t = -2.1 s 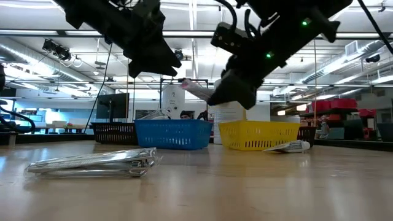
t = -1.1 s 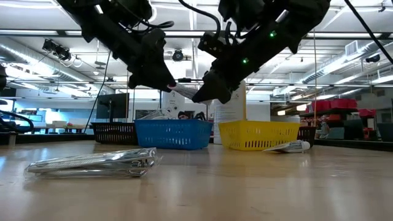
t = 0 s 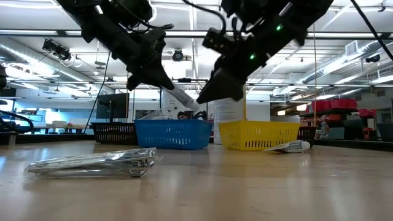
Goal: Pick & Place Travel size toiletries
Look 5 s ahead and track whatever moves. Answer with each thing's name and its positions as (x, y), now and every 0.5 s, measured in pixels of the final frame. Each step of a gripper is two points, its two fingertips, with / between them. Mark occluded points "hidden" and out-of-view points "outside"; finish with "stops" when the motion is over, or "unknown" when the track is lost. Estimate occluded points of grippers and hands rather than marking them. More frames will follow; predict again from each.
wrapped silver nail clipper: (93, 163) (93, 163) (93, 163) (93, 163) (93, 163) (93, 163) (93, 163) (97, 163) (130, 138) (198, 77) hidden
robot's left gripper: (172, 88)/(173, 88) (171, 110)/(172, 110) (169, 116)/(172, 113) (183, 79)/(185, 74) (183, 43)/(181, 35) (161, 20)/(156, 11) (160, 20)/(158, 12) (155, 17)/(151, 8) (153, 21)/(149, 12) (153, 24)/(150, 17) (161, 33)/(159, 27)
robot's right gripper: (197, 101)/(200, 95) (235, 72)/(234, 71) (283, 101)/(274, 103) (237, 59)/(231, 71) (207, 20)/(202, 39) (187, 9)/(182, 34) (139, 96)/(144, 108) (136, 170)/(147, 161) (138, 170)/(143, 167) (202, 83)/(203, 82) (289, 70)/(292, 69)

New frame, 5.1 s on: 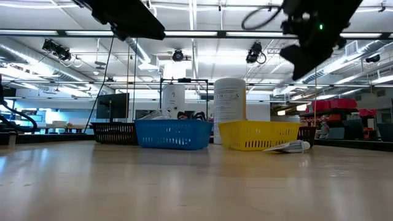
wrapped blue toothbrush: hidden hidden hidden hidden hidden hidden hidden hidden hidden (372, 136) (301, 100)
robot's left gripper: (163, 35)/(162, 30) (173, 50)/(174, 47) (178, 63)/(180, 60) (179, 66)/(181, 64) (179, 64)/(178, 60) (177, 67)/(177, 64) (177, 68)/(176, 66) (179, 65)/(178, 64) (179, 65)/(178, 64) (184, 58)/(183, 57) (190, 49)/(190, 46)
robot's right gripper: (295, 78)/(298, 77) (299, 118)/(302, 116) (295, 128)/(303, 124) (273, 123)/(281, 121) (255, 103)/(261, 106) outside outside outside outside outside (253, 81)/(255, 83)

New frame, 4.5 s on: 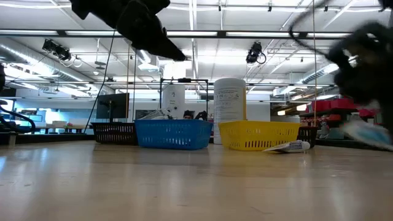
wrapped blue toothbrush: (372, 136) (301, 100) (230, 64) (190, 47) (182, 47) (180, 50) (157, 79) (133, 109) (138, 116) stops
robot's left gripper: (184, 58)/(183, 57) (190, 49)/(190, 46) (191, 48)/(192, 41) (192, 47)/(193, 40) (186, 58)/(187, 54) (184, 61)/(184, 60) (153, 91)/(154, 92) (132, 110)/(132, 111) (134, 109)/(134, 111) (138, 107)/(139, 109) (154, 102)/(156, 101)
robot's right gripper: outside (253, 81)/(255, 83) (209, 43)/(210, 45) (185, 34)/(185, 37) (179, 38)/(180, 40) (179, 42)/(181, 47) (186, 86)/(191, 93) (186, 86)/(191, 93) (186, 86)/(190, 93) (186, 86)/(190, 93) (193, 101)/(197, 106)

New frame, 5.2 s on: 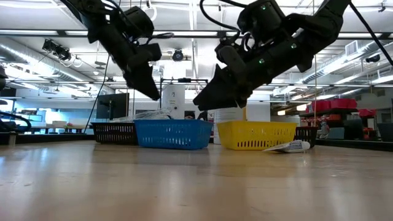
robot's left gripper: (158, 99)/(159, 98) (167, 88)/(166, 85) (178, 70)/(177, 66) (177, 67)/(174, 60) (139, 81)/(132, 75) outside outside outside outside outside outside
robot's right gripper: (194, 103)/(199, 109) (192, 101)/(197, 107) (192, 101)/(198, 107) (193, 102)/(198, 108) (199, 105)/(201, 112) (200, 92)/(202, 104) (213, 78)/(215, 95) (229, 73)/(228, 91) (283, 157)/(277, 147) (315, 133)/(309, 125) (305, 146)/(301, 139)

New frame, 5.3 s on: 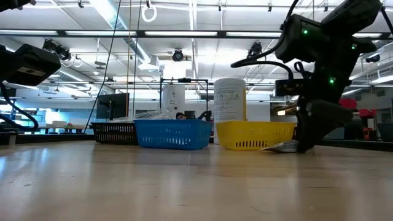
white toothpaste tube with red end: (286, 147) (281, 146) (238, 89) (232, 66) (228, 59) (217, 70) (204, 86) hidden hidden hidden hidden
robot's left gripper: outside outside (107, 90)/(88, 95) (190, 54)/(184, 59) (205, 36)/(197, 40) (206, 44)/(206, 44) (195, 73)/(195, 74) (174, 101)/(174, 101) (170, 114)/(170, 115) (136, 121)/(129, 119) (11, 129)/outside
robot's right gripper: (299, 155)/(296, 149) (298, 155)/(297, 154) (259, 113)/(258, 115) (251, 81)/(247, 87) (245, 72)/(241, 78) (242, 71)/(239, 78) (243, 87)/(241, 95) (248, 93)/(246, 103) (246, 94)/(245, 103) (237, 93)/(240, 100) (235, 91)/(239, 98)

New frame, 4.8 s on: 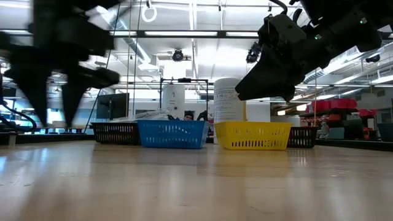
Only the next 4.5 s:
wrapped silver nail clipper: hidden hidden hidden hidden hidden hidden (143, 108) (197, 81) stops
robot's left gripper: (68, 128)/(46, 127) outside outside outside outside (6, 144)/outside (146, 106)/(143, 107) (192, 82)/(192, 82) stops
robot's right gripper: (236, 91)/(238, 98) (235, 91)/(239, 98) (235, 91)/(239, 98) (234, 90)/(238, 97) (235, 90)/(238, 98) (235, 90)/(238, 97) (233, 60)/(229, 65) (216, 86)/(215, 89) (208, 64)/(208, 70) (208, 66)/(208, 69)

